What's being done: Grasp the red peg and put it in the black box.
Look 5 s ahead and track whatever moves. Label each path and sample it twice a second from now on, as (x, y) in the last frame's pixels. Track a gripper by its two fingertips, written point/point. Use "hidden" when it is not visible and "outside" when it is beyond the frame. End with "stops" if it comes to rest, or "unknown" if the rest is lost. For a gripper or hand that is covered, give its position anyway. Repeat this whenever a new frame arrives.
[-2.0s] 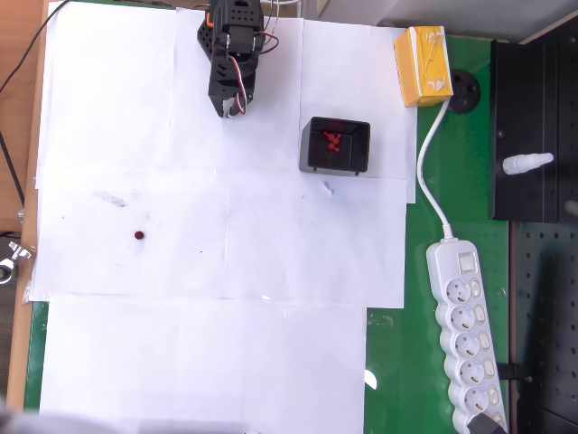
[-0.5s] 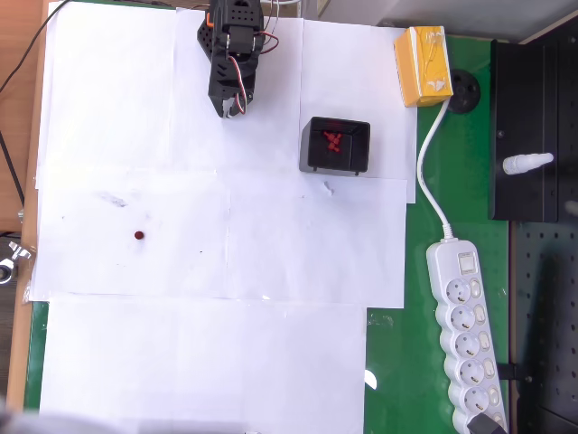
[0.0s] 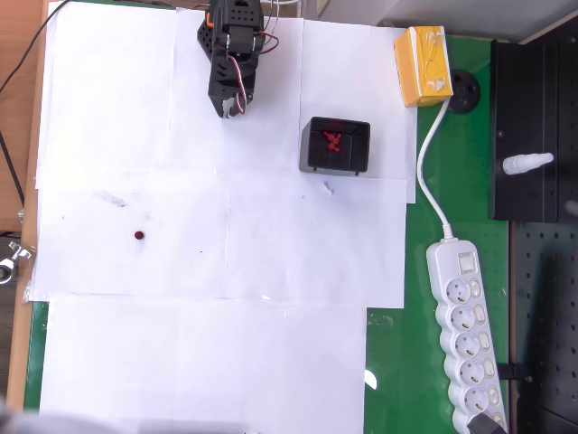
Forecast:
black gripper: (221, 117)/(228, 117) (213, 115)/(220, 116) (197, 166)/(204, 166) (179, 163)/(185, 163) (172, 165)/(178, 166) (163, 182)/(173, 185) (151, 200)/(172, 209) (138, 217)/(170, 231) (133, 229)/(164, 243) (131, 232)/(162, 247) (130, 233)/(157, 246)

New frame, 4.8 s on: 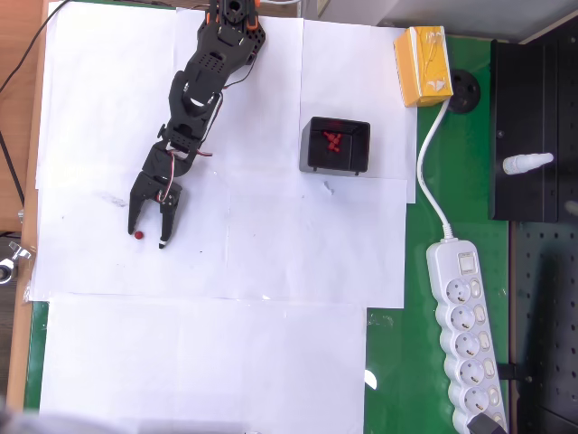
red peg: (139, 235) (138, 235) (137, 235) (137, 234) (147, 222) (209, 202) (284, 181) (326, 149) (339, 141) (332, 148) (326, 155)
pile of red pegs: (332, 141) (332, 141) (332, 141) (332, 141) (332, 141) (332, 141) (332, 141) (332, 141) (331, 144) (328, 149) (325, 155)
black gripper: (130, 233)/(161, 248) (130, 234)/(152, 244) (130, 234)/(144, 240) (130, 234)/(140, 239) (142, 222)/(152, 227) (204, 201)/(214, 207) (279, 178)/(289, 184) (320, 148)/(330, 151) (328, 139)/(338, 140) (314, 144)/(323, 144) (300, 149)/(309, 147)

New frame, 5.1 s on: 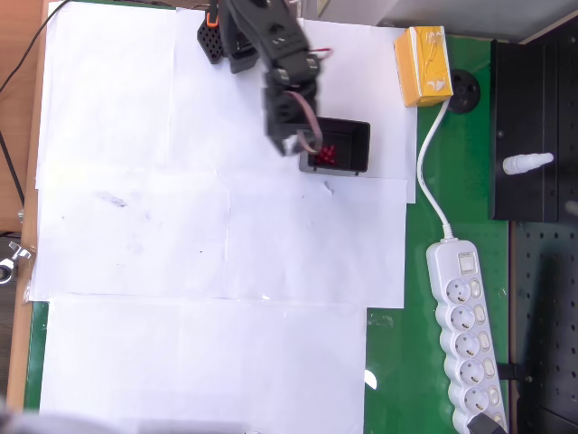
black gripper: (283, 156)/(292, 154) (236, 147)/(243, 146) (228, 138)/(235, 138) (227, 125)/(234, 125) (227, 118)/(234, 118) stops

